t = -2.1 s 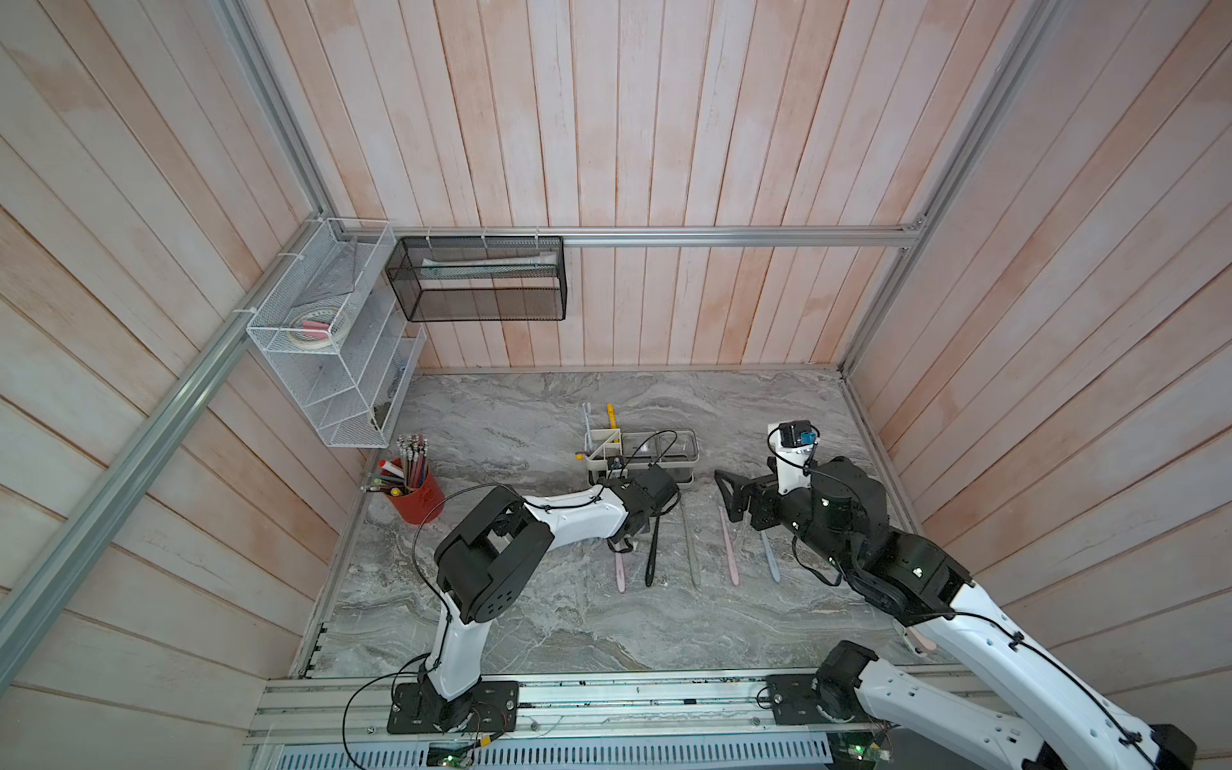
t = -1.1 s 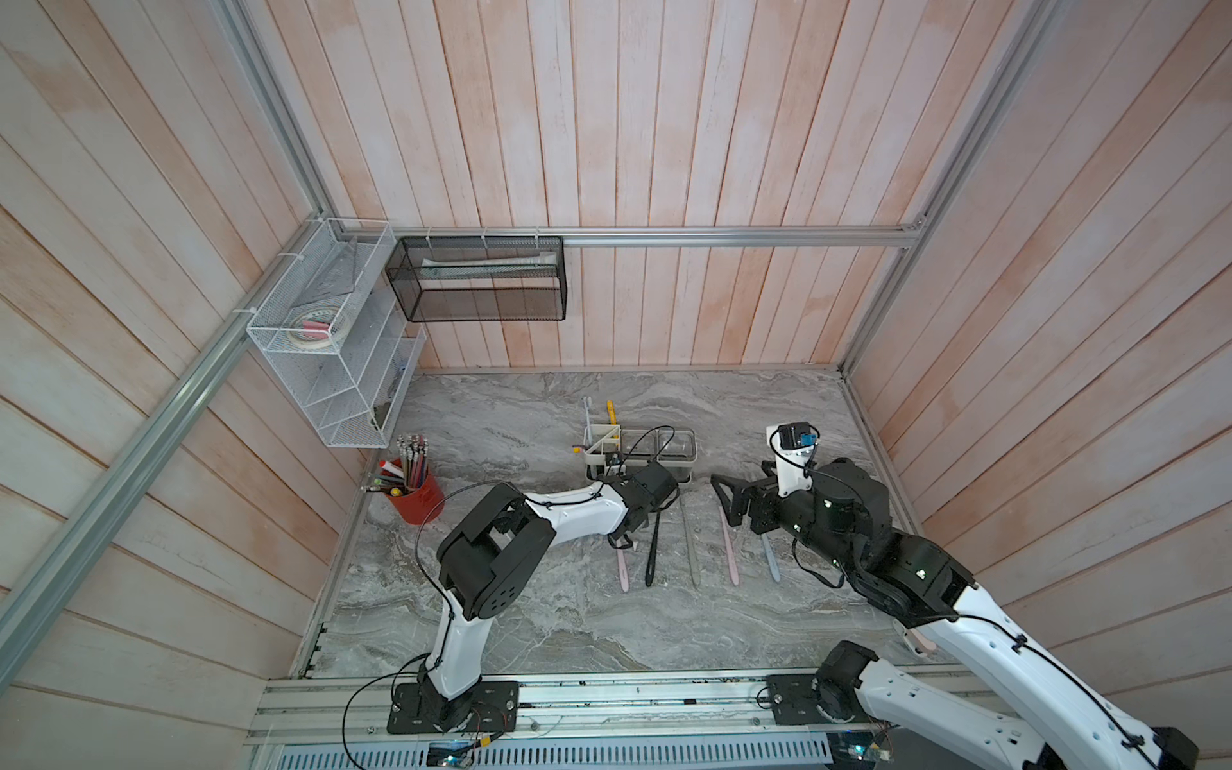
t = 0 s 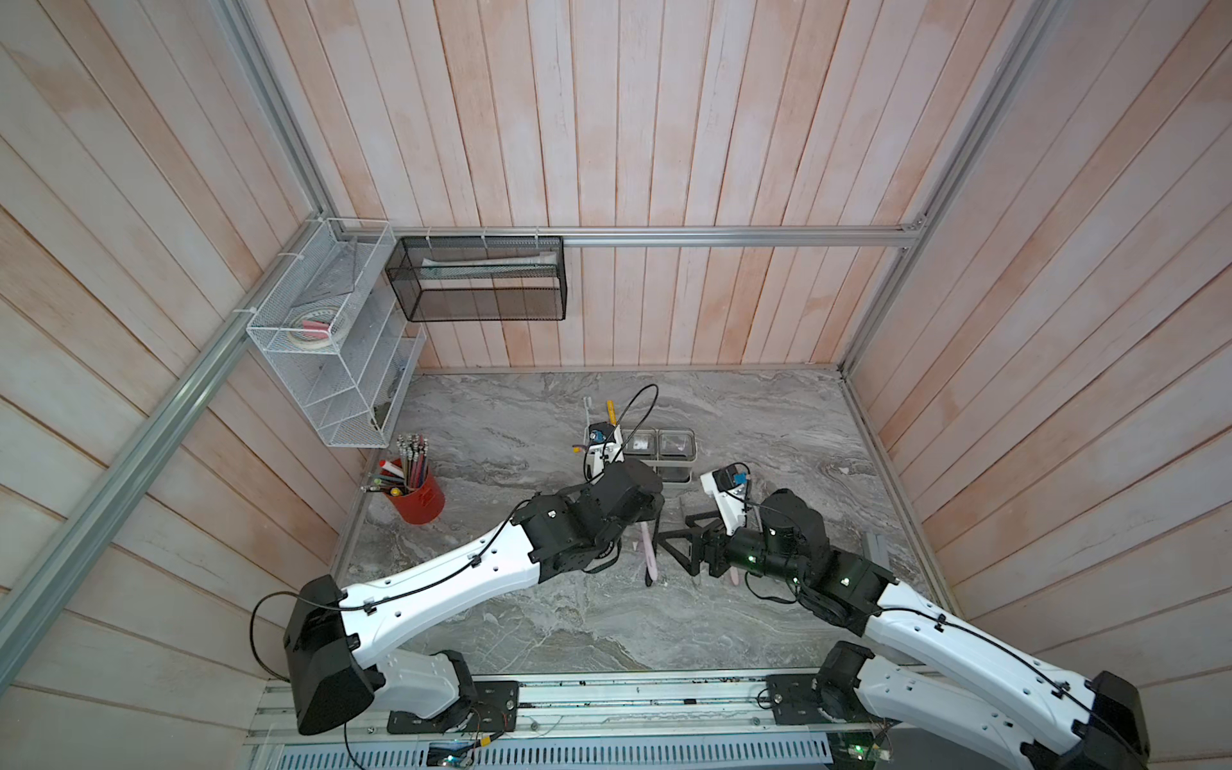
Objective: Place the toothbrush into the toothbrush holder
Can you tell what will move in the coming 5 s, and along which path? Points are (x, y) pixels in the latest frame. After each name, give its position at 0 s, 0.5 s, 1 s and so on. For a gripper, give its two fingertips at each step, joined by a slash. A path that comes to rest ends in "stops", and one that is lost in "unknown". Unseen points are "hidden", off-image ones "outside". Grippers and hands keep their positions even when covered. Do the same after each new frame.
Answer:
robot's left gripper: (634, 479)/(637, 479) (637, 475)/(640, 475) (640, 475)/(643, 475) (640, 475)/(647, 474) (603, 468)/(657, 453) (612, 489)/(661, 475) (623, 488)/(645, 480) (634, 487)/(639, 485) (633, 488)/(637, 487) (600, 421)/(605, 421) (585, 377)/(590, 377)
robot's right gripper: (658, 537)/(685, 521) (645, 543)/(665, 529) (645, 545)/(654, 539) (647, 545)/(650, 543) (655, 549)/(658, 547) (645, 555)/(648, 552) (643, 557)/(646, 554) (642, 557)/(645, 554) (639, 563)/(653, 549) (665, 550)/(694, 517) (665, 562)/(694, 529)

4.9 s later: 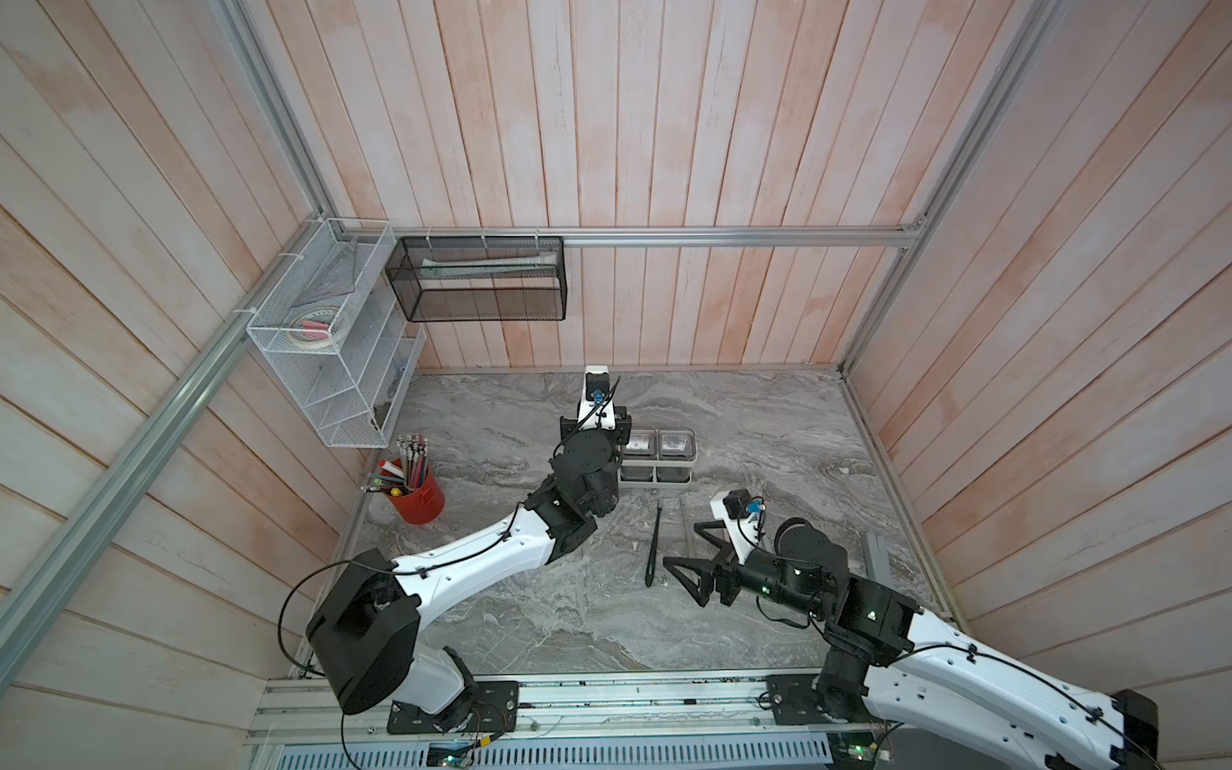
robot's left gripper: (591, 381)/(596, 381) (580, 371)/(584, 371) (588, 381)/(592, 381) (588, 388)/(593, 388) (591, 398)/(595, 398) (590, 394)/(594, 394) (590, 399)/(594, 398) (575, 401)/(606, 399) (570, 366)/(616, 363) (506, 371)/(563, 354) (483, 440)/(539, 424)
robot's right gripper: (665, 560)/(694, 528) (665, 562)/(694, 529) (664, 565)/(693, 531) (661, 568)/(688, 535) (660, 568)/(687, 534) (660, 570)/(687, 536) (660, 570)/(687, 537) (660, 570)/(687, 537) (660, 563)/(689, 533) (671, 434)/(713, 429) (626, 368)/(664, 365)

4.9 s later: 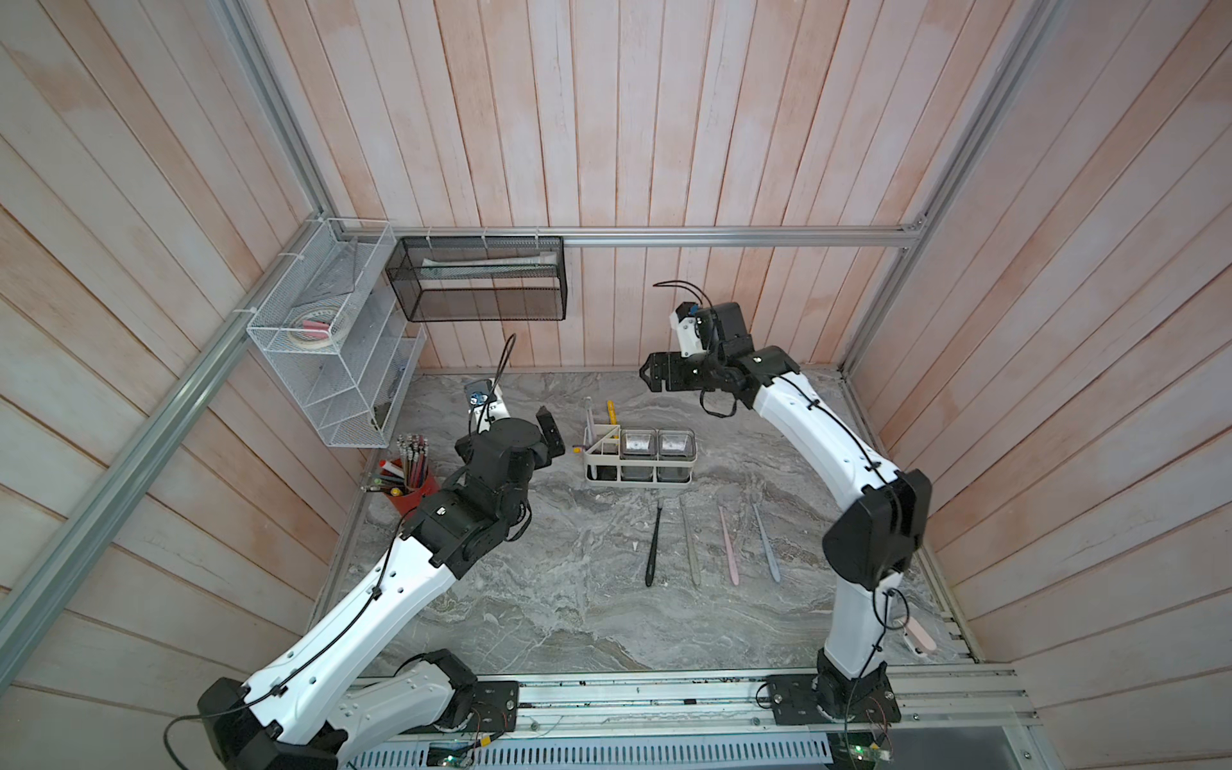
pink toothbrush: (601, 441) (601, 441) (601, 441) (601, 441) (601, 441) (601, 441) (601, 441) (601, 441) (606, 446) (614, 454) (630, 450)
cream toothbrush holder with clear cups: (639, 456) (639, 456) (639, 456) (639, 456) (639, 456) (639, 456) (639, 456) (639, 456) (644, 460) (650, 465) (668, 463)
pale blue toothbrush: (589, 422) (589, 422) (589, 422) (589, 422) (589, 422) (589, 422) (589, 422) (589, 422) (593, 426) (598, 433) (616, 430)
robot's left gripper: (489, 428)/(545, 412) (479, 465)/(533, 449) (481, 471)/(535, 455) (481, 477)/(535, 462) stops
robot's right gripper: (639, 374)/(678, 371) (631, 389)/(666, 384) (651, 431)/(688, 419) (659, 447)/(694, 435) (683, 441)/(715, 434) (683, 448)/(708, 442) (682, 451)/(700, 447) (688, 449)/(699, 447) (690, 448)/(696, 447) (701, 449)/(706, 448) (716, 450)/(722, 450)

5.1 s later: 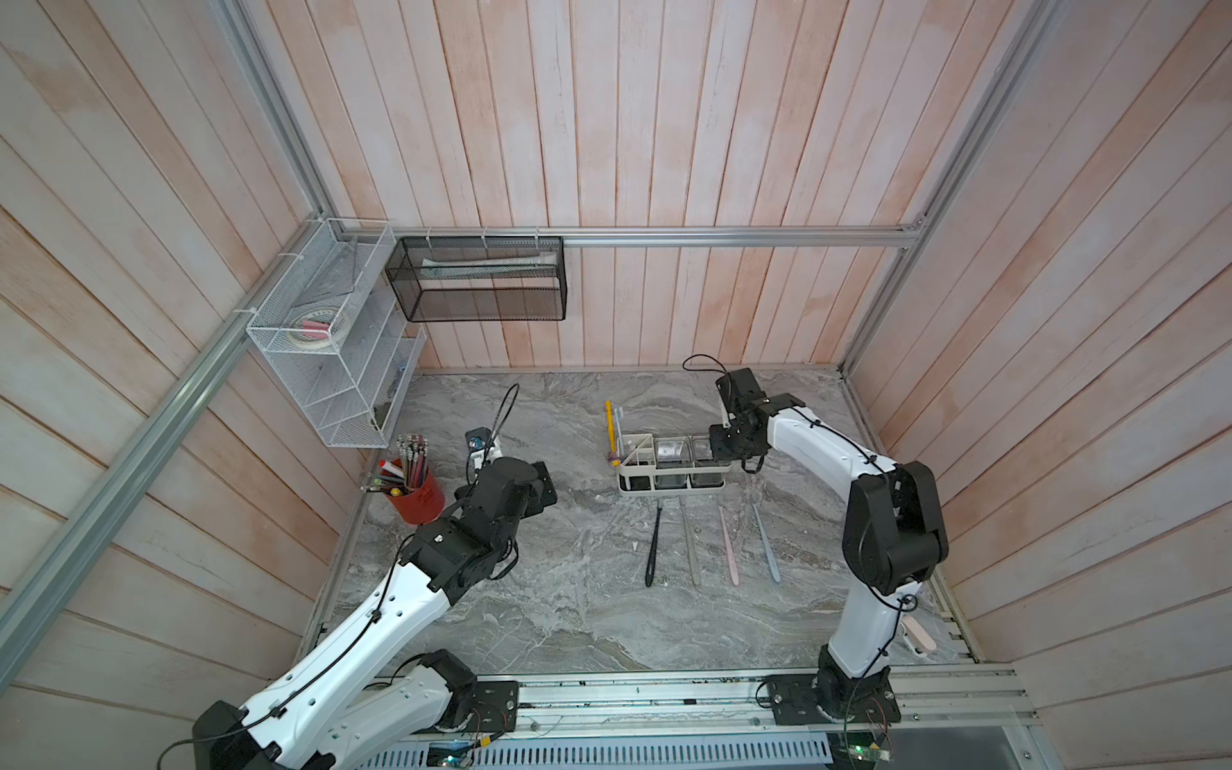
yellow toothbrush: (610, 431) (610, 431) (610, 431) (610, 431) (610, 431) (610, 431) (608, 431) (596, 429) (589, 429) (575, 433) (583, 473)
robot's left gripper: (489, 483)/(541, 467) (491, 484)/(543, 468) (498, 485)/(549, 469) (525, 433)/(569, 416) (561, 391)/(600, 383) (581, 416)/(618, 415) (590, 422)/(613, 422) (595, 420)/(599, 420) (588, 422)/(591, 422) (571, 413)/(574, 412) (577, 453)/(580, 451)
robot's right gripper: (722, 451)/(728, 451) (721, 450)/(738, 448) (728, 410)/(754, 409) (697, 383)/(744, 377) (734, 402)/(789, 394) (748, 416)/(803, 409) (747, 422)/(801, 414) (741, 425)/(795, 416) (734, 433)/(787, 424) (690, 482)/(740, 460) (623, 515)/(660, 493)

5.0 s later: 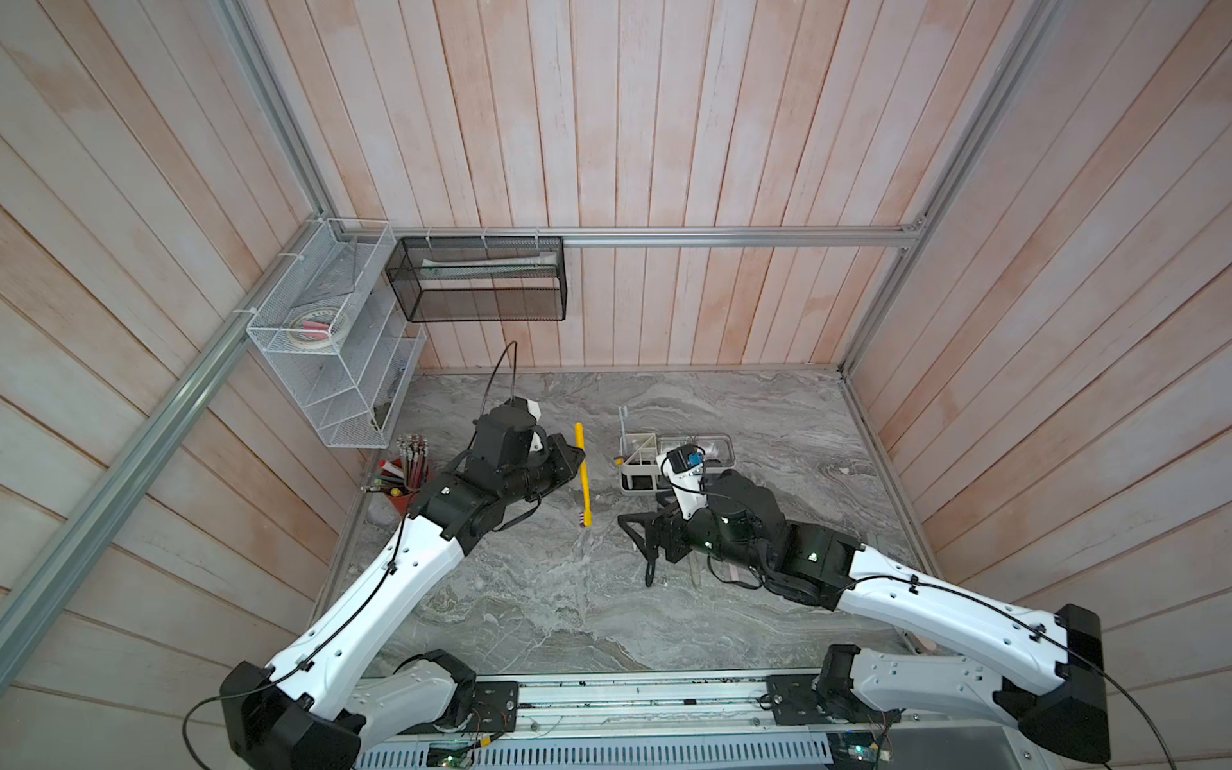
yellow toothbrush: (583, 475) (592, 489) (598, 494) (608, 499) (619, 503) (633, 523) (644, 538) (645, 556) (648, 565) stops
robot's left gripper: (580, 456)/(583, 454) (587, 471)/(590, 469) (589, 477)/(593, 474) (598, 488)/(600, 485) (614, 493)/(616, 490) (630, 508)/(632, 504) (645, 527)/(646, 523) (647, 543)/(649, 540) (651, 555)/(653, 551) stops
robot's right gripper: (620, 519)/(656, 497) (612, 522)/(643, 503) (623, 530)/(660, 507) (626, 558)/(668, 520) (629, 588)/(667, 538) (629, 568)/(668, 526) (627, 568)/(658, 534) (625, 570)/(648, 543) (623, 569)/(640, 548) (623, 565)/(634, 552) (626, 559)/(633, 551)

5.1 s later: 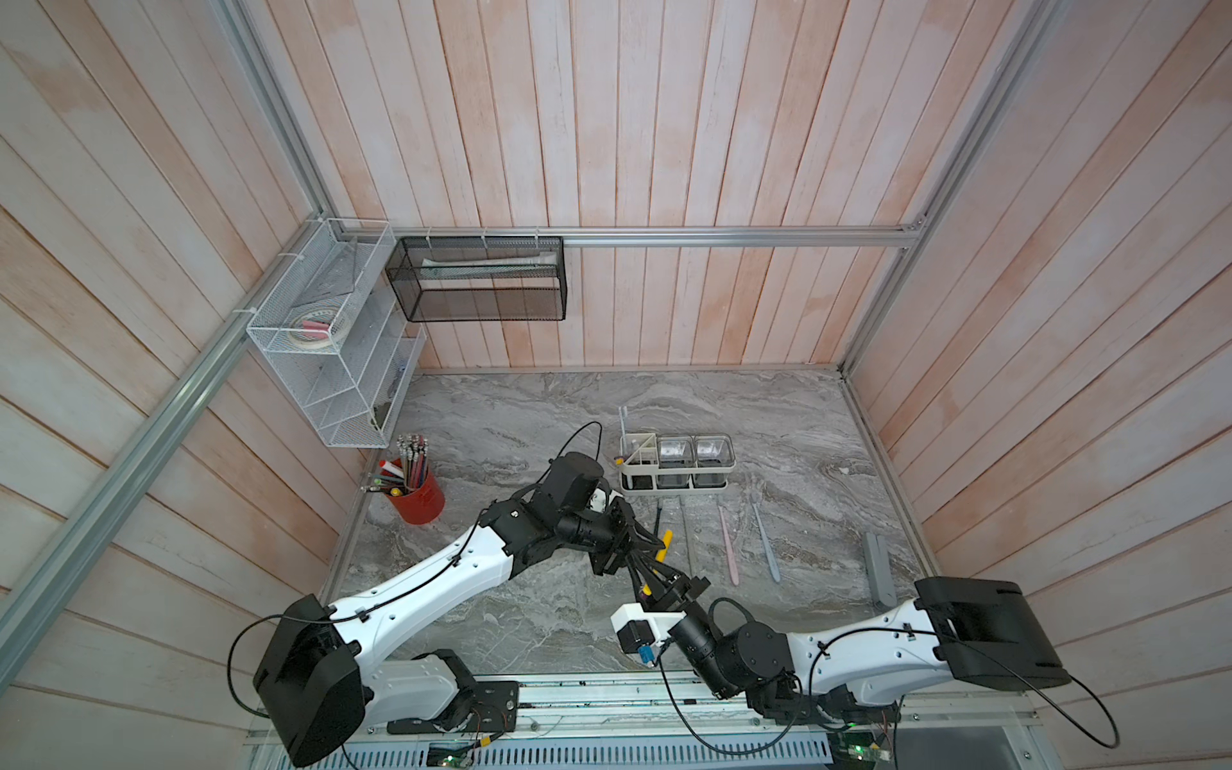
yellow toothbrush: (658, 566) (660, 564) (664, 556) (666, 474) (661, 456) (653, 427) (643, 427) hidden hidden hidden hidden
robot's left gripper: (661, 552)/(664, 548) (657, 565)/(680, 530) (593, 505)/(613, 469) (536, 501)/(568, 474) (514, 506)/(549, 484) (509, 515)/(545, 494) stops
robot's right gripper: (627, 557)/(633, 550) (633, 551)/(637, 547) (641, 536)/(646, 531) (666, 457)/(671, 454) (660, 414)/(665, 411) (640, 385)/(645, 383) (632, 394)/(636, 392) (627, 408)/(631, 406) (626, 418)/(630, 416) stops

